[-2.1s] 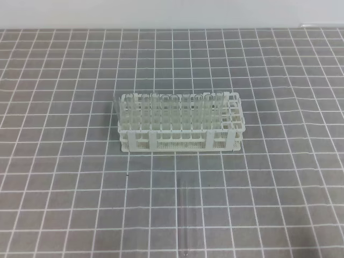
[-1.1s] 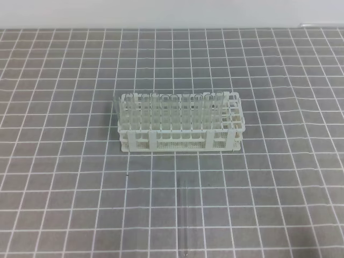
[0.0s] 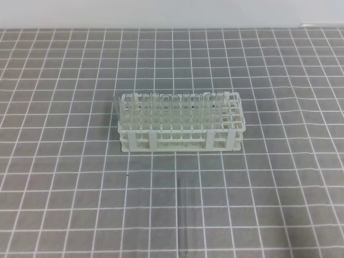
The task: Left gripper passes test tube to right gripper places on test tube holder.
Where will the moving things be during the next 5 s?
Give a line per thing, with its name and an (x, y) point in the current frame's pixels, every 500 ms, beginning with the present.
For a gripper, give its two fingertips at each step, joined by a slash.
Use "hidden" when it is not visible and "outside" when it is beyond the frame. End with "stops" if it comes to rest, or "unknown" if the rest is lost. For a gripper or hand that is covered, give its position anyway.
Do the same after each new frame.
clear glass test tube: (183, 218) (183, 218) (183, 218) (183, 218) (183, 218) (183, 218) (183, 218) (183, 218) (185, 217) (187, 202) (164, 172)
left gripper: outside outside (91, 184)/(90, 194) (161, 194)/(164, 204) (175, 218)/(193, 233) (176, 219)/(205, 231) (172, 236)/(199, 247) (170, 232)/(194, 242) (172, 233)/(189, 241) (170, 223)/(178, 227) (144, 193)/(151, 198)
right gripper: outside outside outside (335, 203)/(337, 191) (332, 204)/(334, 192) (332, 204)/(334, 192) (333, 203)/(335, 191) (332, 202)/(335, 191) (332, 202)/(334, 190) (329, 206)/(331, 194) (315, 200)/(316, 187)

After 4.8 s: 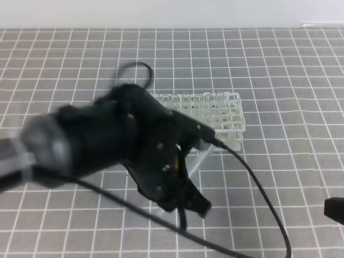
clear glass test tube: (186, 181) (130, 158) (124, 146) (150, 141) (164, 140) (177, 140) (188, 139) (189, 138) (191, 138) (198, 136) (205, 135)
left gripper: (164, 205)/(171, 209) (114, 175)/(120, 182) (117, 171)/(130, 176) (144, 160)/(156, 167) (157, 159)/(169, 165) (171, 157)/(181, 164) (182, 156)/(191, 163) (182, 155)/(191, 162) (179, 153)/(189, 161) (166, 149)/(178, 160) (152, 145)/(167, 158)
right gripper: (325, 212)/(327, 200) (299, 181)/(301, 168) (211, 166)/(211, 155) (225, 138)/(230, 128) (204, 130)/(219, 117) (182, 122)/(208, 107) (164, 116)/(199, 99) (163, 114)/(197, 100) (167, 109)/(194, 99) (179, 104)/(201, 96) (191, 99)/(209, 92)

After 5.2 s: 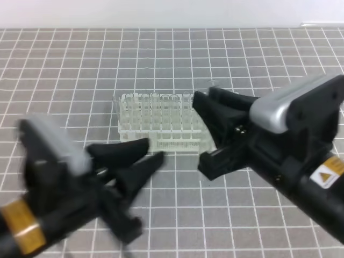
clear glass test tube: (207, 134) (207, 149) (206, 155) (205, 160) (213, 159) (232, 139) (253, 104) (244, 88) (237, 91) (234, 97) (232, 102)
left gripper: (147, 143)/(162, 157) (12, 196)/(25, 209) (47, 237)/(58, 249) (49, 240)/(60, 252) stops
right gripper: (196, 97)/(212, 91) (195, 115)/(210, 109) (192, 119)/(207, 113) (191, 124)/(205, 118) (197, 124)/(211, 117) (220, 104)/(235, 99) (249, 72)/(264, 69) (240, 57)/(254, 54) (233, 61)/(246, 58) (230, 67)/(242, 65) (228, 71)/(240, 68)

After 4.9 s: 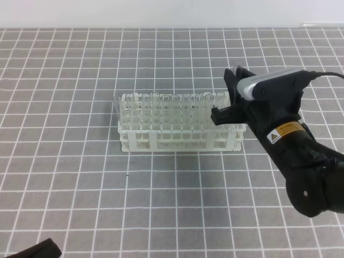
clear glass test tube: (232, 103) (233, 98) (230, 101) (230, 102) (230, 108) (229, 119) stops
right gripper: (227, 72)/(240, 69) (228, 67)/(241, 64) (225, 70)/(237, 68) (226, 71)/(238, 69) (227, 71)/(240, 69) (233, 68)/(247, 66) (264, 73)/(275, 68) (292, 146)/(299, 138) outside outside outside

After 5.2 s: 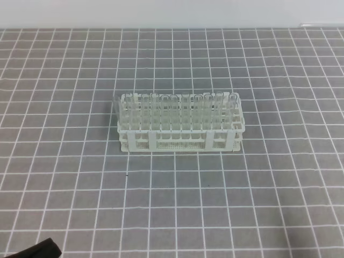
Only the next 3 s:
left gripper: (49, 240)/(60, 252) (49, 240)/(60, 252) (48, 239)/(58, 250) (46, 237)/(55, 246) outside outside outside

